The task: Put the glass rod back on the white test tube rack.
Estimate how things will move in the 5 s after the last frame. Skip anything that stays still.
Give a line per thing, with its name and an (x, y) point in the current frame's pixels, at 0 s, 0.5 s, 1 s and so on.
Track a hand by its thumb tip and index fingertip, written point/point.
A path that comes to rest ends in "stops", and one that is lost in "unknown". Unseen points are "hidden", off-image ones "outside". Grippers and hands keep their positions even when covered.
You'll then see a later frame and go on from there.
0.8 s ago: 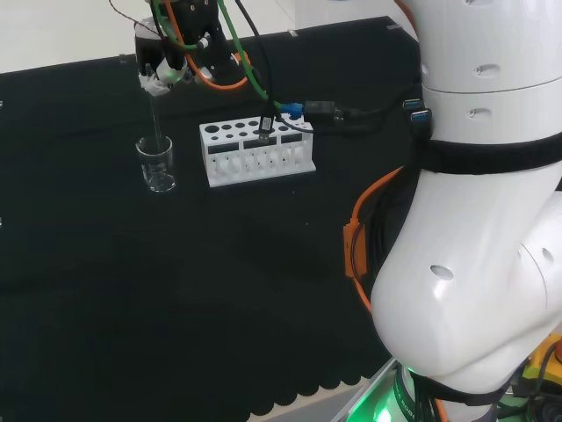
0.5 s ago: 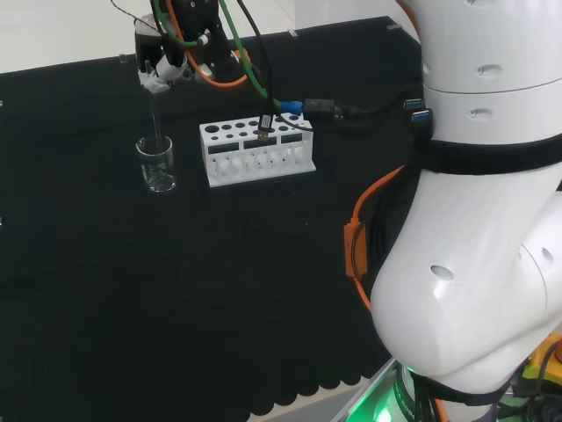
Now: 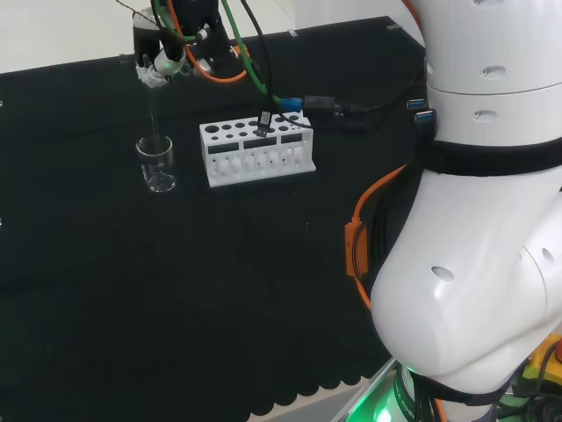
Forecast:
clear glass rod: (154, 111) (155, 100) (164, 82) (183, 72) (211, 68) (238, 64) (242, 66) (241, 69) (241, 74) (240, 84) (240, 89)
black and white robot hand: (154, 83)/(143, 74) (155, 71)/(145, 62) (164, 52)/(154, 44) (184, 42)/(175, 34) (212, 38)/(203, 30) (240, 34)/(231, 25) (245, 36)/(236, 27) (245, 39)/(235, 30) (244, 45)/(235, 36) (243, 55)/(234, 46) (242, 61)/(232, 51)

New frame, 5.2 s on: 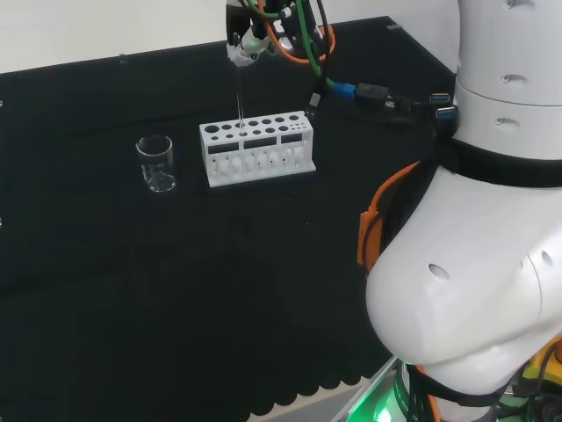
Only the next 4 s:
clear glass rod: (240, 91) (238, 98) (236, 110) (237, 112) stops
black and white robot hand: (241, 62)/(232, 53) (240, 69)/(230, 61) (234, 81)/(225, 72) (235, 83)/(226, 74) (241, 83)/(231, 74) (241, 80)/(232, 69) (241, 86)/(231, 70) (241, 88)/(227, 66) (244, 84)/(227, 58)

